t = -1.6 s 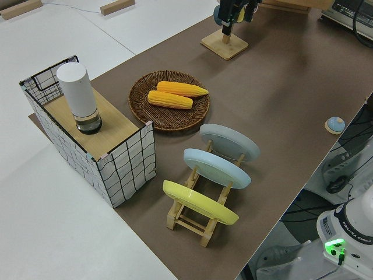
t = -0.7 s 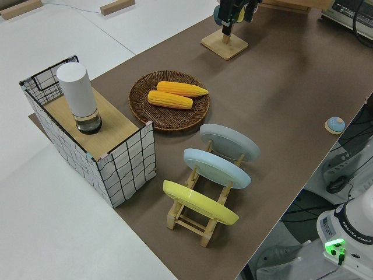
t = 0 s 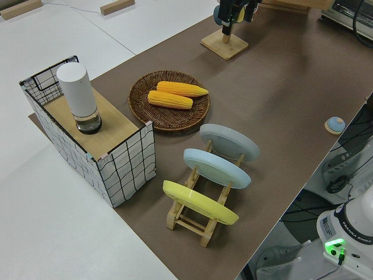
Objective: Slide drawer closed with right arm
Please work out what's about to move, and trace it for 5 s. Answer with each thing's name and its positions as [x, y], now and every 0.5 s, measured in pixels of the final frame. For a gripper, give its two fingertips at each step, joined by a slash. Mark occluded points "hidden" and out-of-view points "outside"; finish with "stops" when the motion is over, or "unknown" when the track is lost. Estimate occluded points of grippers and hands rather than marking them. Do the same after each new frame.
right gripper: outside outside outside outside outside outside outside [304, 3]/[307, 3] [299, 4]/[302, 5] [296, 5]/[299, 5] [295, 4]/[298, 5]

